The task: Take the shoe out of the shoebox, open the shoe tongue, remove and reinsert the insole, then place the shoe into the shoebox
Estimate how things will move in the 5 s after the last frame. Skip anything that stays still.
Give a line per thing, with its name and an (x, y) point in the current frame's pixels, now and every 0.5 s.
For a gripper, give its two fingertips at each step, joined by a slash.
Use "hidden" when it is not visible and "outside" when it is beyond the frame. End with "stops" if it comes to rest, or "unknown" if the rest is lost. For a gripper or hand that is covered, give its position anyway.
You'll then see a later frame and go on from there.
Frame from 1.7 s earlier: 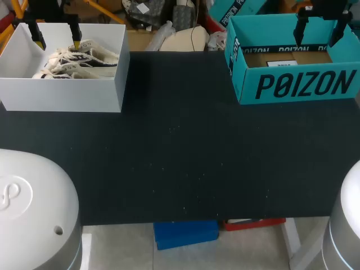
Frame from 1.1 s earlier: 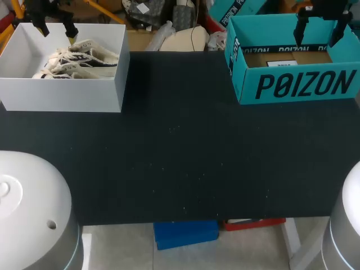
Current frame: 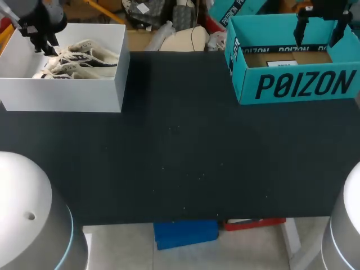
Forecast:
black and white canvas shoe: (73, 82) (73, 82) (73, 82) (73, 82) (74, 77) (80, 60) (111, 66) (140, 77) (163, 109) (178, 131) (186, 145)
white and blue insole: hidden hidden hidden hidden hidden hidden hidden (142, 82) (166, 113) (180, 134) (188, 148)
robot's left gripper: (56, 46)/(56, 55) (65, 53)/(63, 62) (74, 62)/(72, 70) (82, 72)/(80, 78) (84, 74)/(84, 75) (83, 36)/(83, 37) (118, 32)/(118, 33) (151, 73)/(151, 74) (175, 105)/(175, 105) (190, 127)/(190, 128) (197, 130)/(196, 137)

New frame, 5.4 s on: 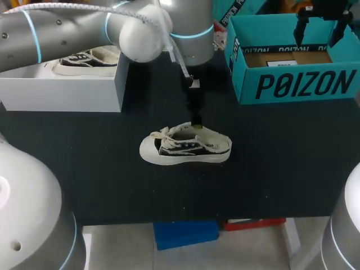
robot's left gripper: (203, 108)/(200, 128) (165, 95)/(163, 117) (133, 102)/(128, 126) (129, 104)/(123, 128) stops
robot's right gripper: (299, 47)/(328, 46) (299, 47)/(327, 46) (299, 47)/(327, 46) (296, 44)/(324, 43) (237, 60)/(261, 51) (239, 68)/(251, 52) (238, 72)/(245, 54) (228, 111)/(228, 88) (228, 116)/(229, 93) (224, 132)/(224, 108) (226, 140)/(223, 117)

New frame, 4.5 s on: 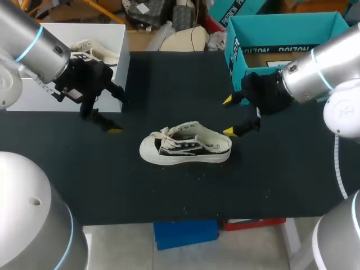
robot's left gripper: (128, 104)/(122, 129) (128, 104)/(122, 129) (128, 104)/(122, 129) (128, 104)/(122, 129) (128, 104)/(122, 129) (128, 104)/(122, 129) (128, 106)/(123, 131) (153, 111)/(159, 129) (158, 105)/(167, 119) (159, 110)/(180, 123) (157, 112)/(185, 121)
robot's right gripper: (224, 132)/(224, 108) (226, 140)/(223, 117) (218, 152)/(215, 129) (213, 156)/(211, 134) (212, 160)/(210, 139) stops

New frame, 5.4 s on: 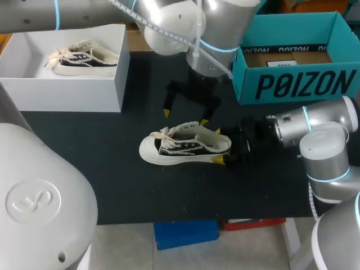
robot's left gripper: (169, 115)/(198, 122) (180, 127)/(206, 137) (181, 134)/(199, 144) (188, 138)/(190, 139) (186, 130)/(186, 130) (159, 131)/(163, 133) (134, 128)/(157, 136) (122, 134)/(148, 142) (129, 137)/(153, 145) (144, 123)/(170, 134) (176, 123)/(180, 127)

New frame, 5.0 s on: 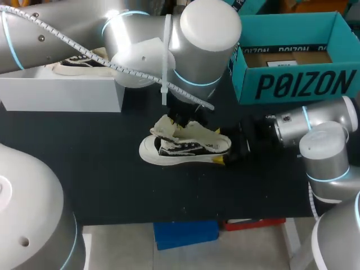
robot's left gripper: (176, 123)/(180, 127) (181, 130)/(181, 130) (182, 126)/(182, 126) (181, 129)/(181, 129) (189, 124)/(189, 124) (193, 133)/(193, 133) (194, 146)/(194, 146) (197, 154)/(197, 154) (198, 156)/(198, 156) (197, 156)/(197, 159) (193, 151)/(195, 157)

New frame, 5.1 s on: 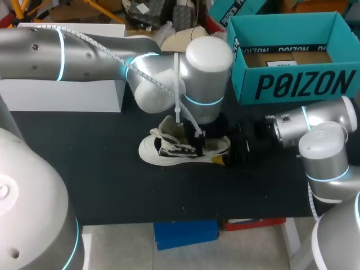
white and blue insole: (188, 148) hidden hidden hidden hidden (191, 143) (194, 143) (195, 145) (196, 145) stops
robot's left gripper: (192, 150)/(193, 156) (190, 144)/(191, 156) (188, 145)/(190, 154) (190, 153)/(190, 154) (191, 149)/(191, 150) (192, 140)/(193, 140) (195, 147)/(195, 148) (198, 142)/(197, 154) (202, 142)/(202, 154) (214, 143)/(215, 149) (215, 148)/(215, 151)

